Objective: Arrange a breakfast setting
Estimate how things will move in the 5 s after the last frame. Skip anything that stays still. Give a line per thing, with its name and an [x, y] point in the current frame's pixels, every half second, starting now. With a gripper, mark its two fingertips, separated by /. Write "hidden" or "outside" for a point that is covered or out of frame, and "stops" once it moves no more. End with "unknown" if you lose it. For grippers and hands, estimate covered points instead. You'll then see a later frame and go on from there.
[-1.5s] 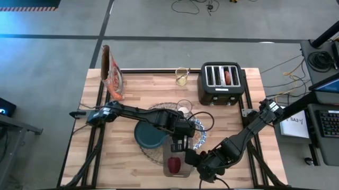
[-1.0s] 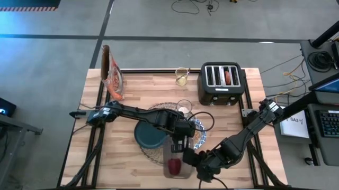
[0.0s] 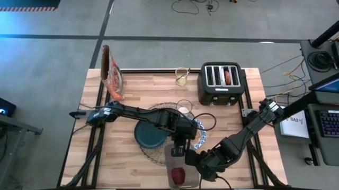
clear plastic container: [182, 166] [182, 167] [182, 168] [183, 169] [186, 165] [184, 154] [189, 149] [191, 149] stops
red apple: [178, 176] [178, 178] [178, 180] [180, 178] [185, 157] [186, 147] [199, 154] stops
robot's left gripper: [185, 146]/[185, 146] [184, 147]/[184, 147] [181, 148]/[181, 148] [178, 149]/[178, 149] [179, 144]/[179, 144] [181, 134]/[181, 134] [182, 129]/[182, 129] [184, 130]/[184, 130] stops
robot's right gripper: [198, 165]/[195, 164] [197, 165]/[196, 165] [195, 166]/[193, 164] [199, 167]/[197, 165] [204, 171]/[202, 167] [209, 166]/[206, 161] [210, 171]/[206, 164] stops

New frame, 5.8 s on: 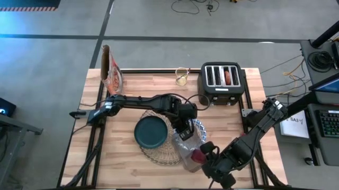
clear plastic container: [191, 151] [192, 152] [193, 152] [194, 152] [195, 151] [196, 152] [199, 155] [199, 157] [213, 149] [228, 149] [236, 160]
red apple: [199, 156] [200, 157] [201, 157] [202, 157] [204, 157] [203, 158] [206, 161] [208, 163] [208, 141] [222, 139] [233, 149]
robot's left gripper: [183, 132]/[183, 132] [183, 132]/[183, 132] [186, 133]/[186, 133] [190, 133]/[190, 133] [189, 132]/[189, 132] [191, 132]/[191, 132] [191, 136]/[191, 136] [192, 136]/[193, 139] [187, 136]/[188, 139] [168, 142]/[168, 146] [160, 147]/[161, 151]
robot's right gripper: [210, 171]/[207, 166] [210, 173]/[206, 168] [210, 168]/[207, 163] [212, 167]/[209, 163] [213, 167]/[211, 164] [214, 168]/[212, 164] [216, 170]/[216, 170] [218, 171]/[218, 171] [229, 168]/[229, 168] [240, 169]/[240, 169] [245, 181]/[245, 181]

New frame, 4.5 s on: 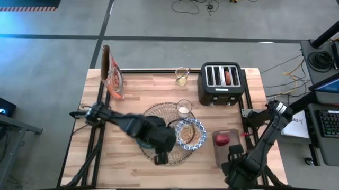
clear plastic container: [228, 149] [236, 160] [238, 163] [239, 162] [239, 164] [235, 169] [231, 171] [234, 170] [239, 169] [241, 169] [242, 168]
red apple: [222, 139] [233, 149] [233, 151] [234, 151] [235, 153] [230, 157] [225, 159] hidden hidden hidden hidden
robot's left gripper: [168, 142]/[168, 146] [160, 147]/[161, 151] [160, 147]/[161, 151] [157, 142]/[158, 147] [151, 137]/[151, 142] [147, 136]/[149, 141] [132, 122]/[134, 125] [131, 126]/[132, 129] [131, 125]/[133, 127] [134, 122]/[135, 124] [134, 119]/[136, 122]
robot's right gripper: [240, 169]/[240, 169] [245, 181]/[245, 181] [246, 184]/[246, 184] [245, 186]/[245, 183] outside/[246, 184] outside [235, 184]/[235, 178] [213, 164]/[213, 159] [213, 161]/[214, 157] [226, 169]/[227, 165] [224, 158]/[226, 153]

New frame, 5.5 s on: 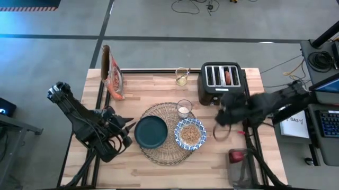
bagel half: [227, 78] [227, 78] hidden hidden hidden hidden hidden hidden hidden [215, 68] [188, 93]
robot's left gripper: [134, 119]/[136, 122] [136, 120]/[138, 123] [137, 117]/[139, 120] [136, 113]/[138, 116] [136, 113]/[138, 116] [136, 109]/[138, 112] stops
robot's right gripper: [218, 109]/[222, 104] [225, 88]/[231, 85] [224, 88]/[230, 85] [221, 79]/[227, 76] [225, 77]/[230, 75] [225, 77]/[230, 75] [225, 77]/[228, 76] [225, 78]/[227, 77] [226, 72]/[227, 72] [219, 59]/[220, 59] [189, 93]/[189, 92]

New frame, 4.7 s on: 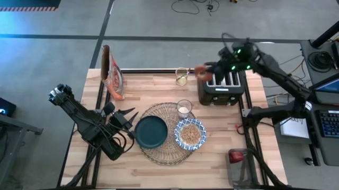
bagel half: [203, 73] [179, 107] [169, 120] [160, 130] [153, 133] stops
robot's right gripper: [206, 70]/[206, 70] [183, 104]/[183, 103] [174, 121]/[174, 120] [164, 130]/[164, 129] [156, 135]/[155, 134] [155, 134]/[155, 132] [155, 132]/[154, 130] [155, 131]/[154, 129] [184, 139]/[184, 139] [219, 152]/[221, 148] [238, 167]/[240, 159]

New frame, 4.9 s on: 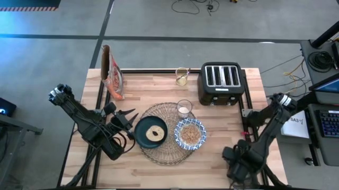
red apple: hidden hidden hidden hidden hidden hidden hidden hidden hidden [239, 166] [236, 158]
robot's right gripper: [234, 166]/[236, 159] [243, 161]/[243, 153] [242, 164]/[241, 156] [241, 165]/[240, 158] [240, 169]/[240, 161] [238, 167]/[240, 160] [235, 162]/[237, 155] [232, 158]/[234, 151] [234, 158]/[235, 155] [242, 166]/[242, 164] [239, 158]/[239, 156]

